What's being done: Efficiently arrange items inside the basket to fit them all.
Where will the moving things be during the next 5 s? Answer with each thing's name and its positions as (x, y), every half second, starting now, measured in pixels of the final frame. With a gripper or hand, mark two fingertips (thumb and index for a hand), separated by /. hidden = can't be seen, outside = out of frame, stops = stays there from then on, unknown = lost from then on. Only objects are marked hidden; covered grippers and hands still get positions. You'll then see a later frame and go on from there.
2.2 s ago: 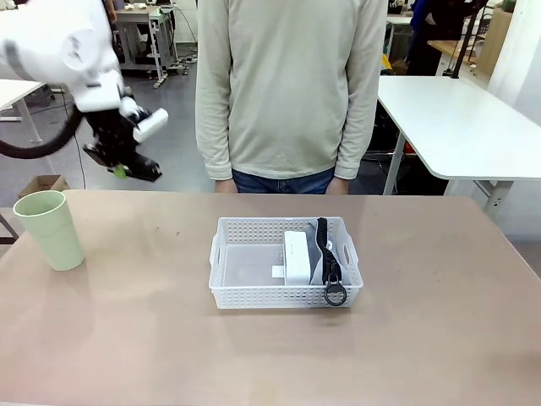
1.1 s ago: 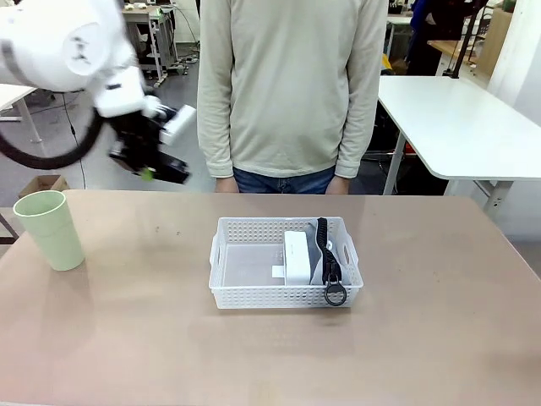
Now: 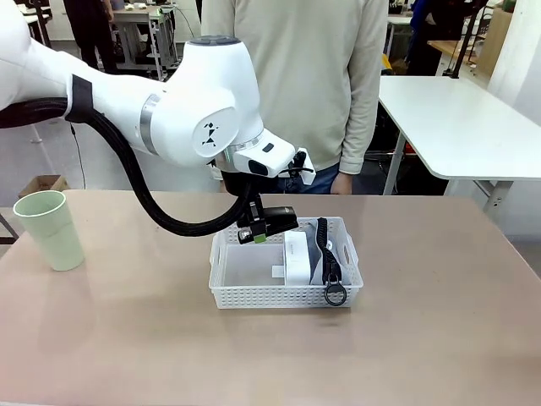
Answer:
black stapler: (268, 225) (265, 236) (261, 250) (259, 261) (257, 264) (257, 264) (257, 264) (257, 264) (272, 266) (277, 266) (278, 266)
human hand on the left: outside outside outside outside outside outside (253, 175)/(254, 186) (239, 224)/(236, 253) (262, 247)/(268, 275) (251, 215)/(260, 242) outside
human hand on the right: (331, 202)/(335, 216) (331, 204)/(335, 218) (333, 208)/(336, 222) (337, 212)/(340, 225) (338, 213)/(340, 227) (333, 205)/(336, 218) (312, 167)/(314, 180) (249, 206)/(252, 233) (255, 227)/(264, 250) (262, 191)/(262, 214) (278, 189)/(278, 209)
robot's left gripper: (260, 239)/(258, 227) (258, 249)/(254, 238) (256, 267)/(250, 257) (255, 274)/(250, 264) (257, 274)/(247, 257) (260, 266)/(245, 243) (240, 200)/(221, 187) outside/(20, 128) outside outside outside

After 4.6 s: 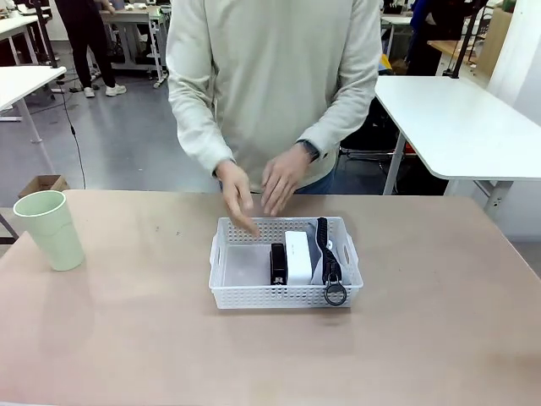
human hand on the left: (249, 209)/(258, 235) outside outside outside outside outside (236, 211)/(231, 224) stops
human hand on the right: (264, 184)/(262, 206) (282, 190)/(282, 210) (300, 197)/(302, 214) (318, 204)/(321, 217) (318, 205)/(321, 219) (322, 208)/(325, 222) (332, 209)/(334, 222) (336, 209)/(338, 222) stops
robot's left gripper: outside outside outside outside outside outside outside (5, 254)/outside (25, 239)/(13, 210) (34, 252)/(26, 225) (32, 252)/(24, 225)

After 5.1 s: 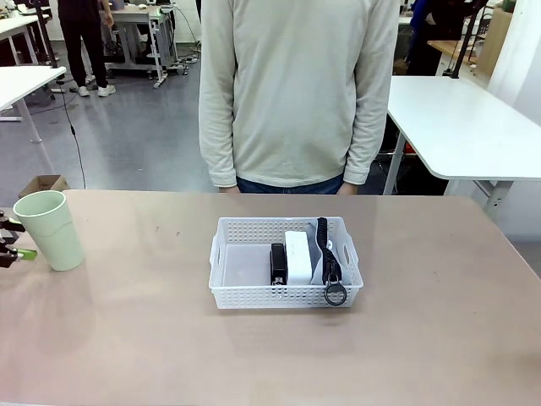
light green cup: (52, 230) (52, 230) (52, 230) (52, 230) (54, 227) (56, 227) (57, 228) (58, 228) (55, 222) (35, 182) (23, 140)
robot's left gripper: (34, 257)/(27, 230) (39, 267)/(38, 240) (46, 271)/(45, 246) (53, 269)/(54, 245) (62, 255)/(62, 234) (66, 250)/(67, 229) (62, 244)/(66, 221) (67, 234)/(68, 222) (70, 230)/(71, 226) (43, 189)/(42, 174) (24, 140)/(21, 123)

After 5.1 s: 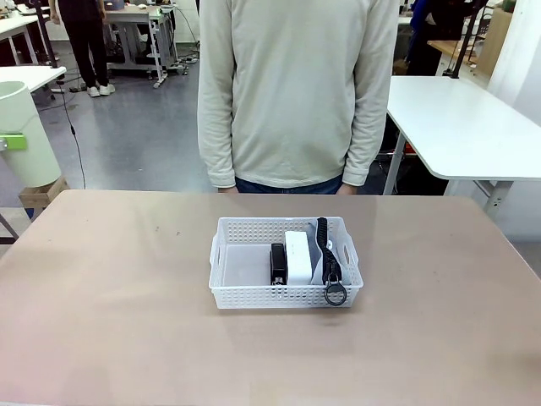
light green cup: (21, 134) (25, 137) (111, 150) (195, 204) (199, 203) (236, 202) (237, 224) (236, 236) (236, 231) (244, 241) (248, 251)
robot's left gripper: (24, 141)/(21, 124) (29, 144)/(27, 127) (128, 146)/(122, 143) (234, 221)/(210, 210) (211, 201)/(190, 191) (256, 208)/(225, 206) (262, 213)/(222, 221) (260, 225)/(220, 233) (260, 220)/(219, 227) (264, 231)/(227, 234) (268, 246)/(232, 249)

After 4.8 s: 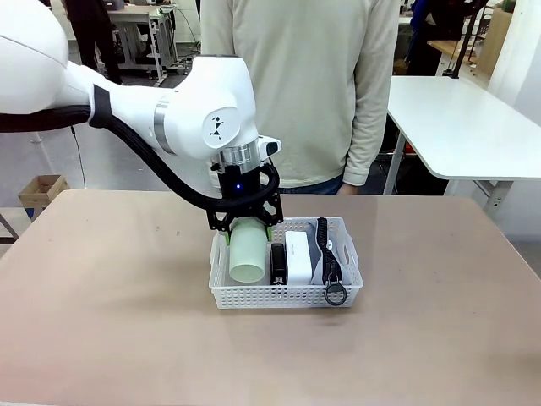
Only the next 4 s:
robot's left gripper: (269, 240)/(232, 243) (268, 253)/(232, 256) (268, 258)/(232, 260) (271, 259)/(233, 261) (270, 257)/(230, 258) (270, 234)/(229, 236) (195, 142)/(158, 164) (7, 138)/(31, 186) (27, 142)/(42, 187)

